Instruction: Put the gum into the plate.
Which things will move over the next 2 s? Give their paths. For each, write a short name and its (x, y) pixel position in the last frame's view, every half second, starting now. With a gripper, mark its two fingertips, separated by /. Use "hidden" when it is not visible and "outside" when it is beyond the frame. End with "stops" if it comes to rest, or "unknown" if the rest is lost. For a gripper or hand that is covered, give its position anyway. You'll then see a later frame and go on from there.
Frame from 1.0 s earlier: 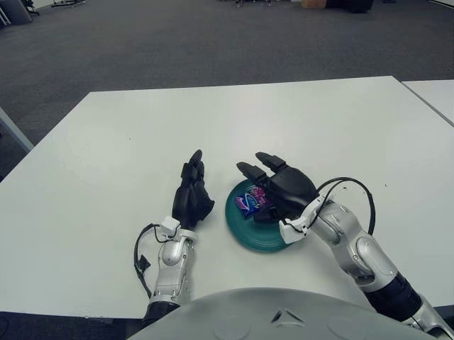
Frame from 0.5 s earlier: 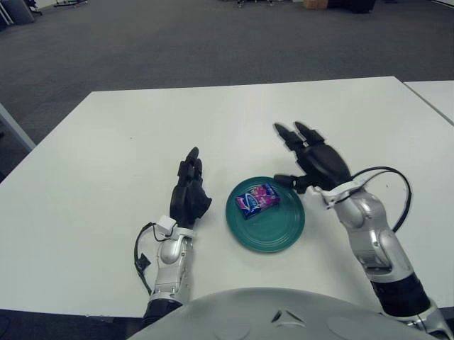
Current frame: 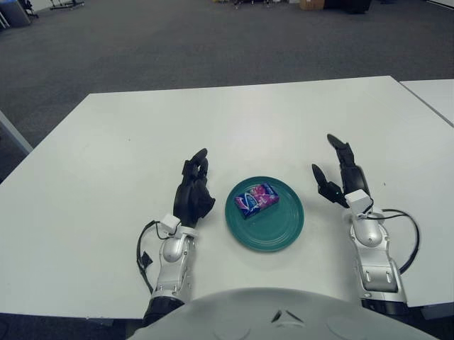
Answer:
left robot gripper: (206, 159)/(206, 149) (213, 166)/(214, 157) (210, 173)/(209, 164) (202, 180)/(200, 171) (198, 183)/(195, 174)
right robot gripper: (314, 165)/(328, 135) (318, 171)/(323, 152) (315, 174)/(318, 156) (309, 173)/(310, 156) (308, 171)/(309, 158)

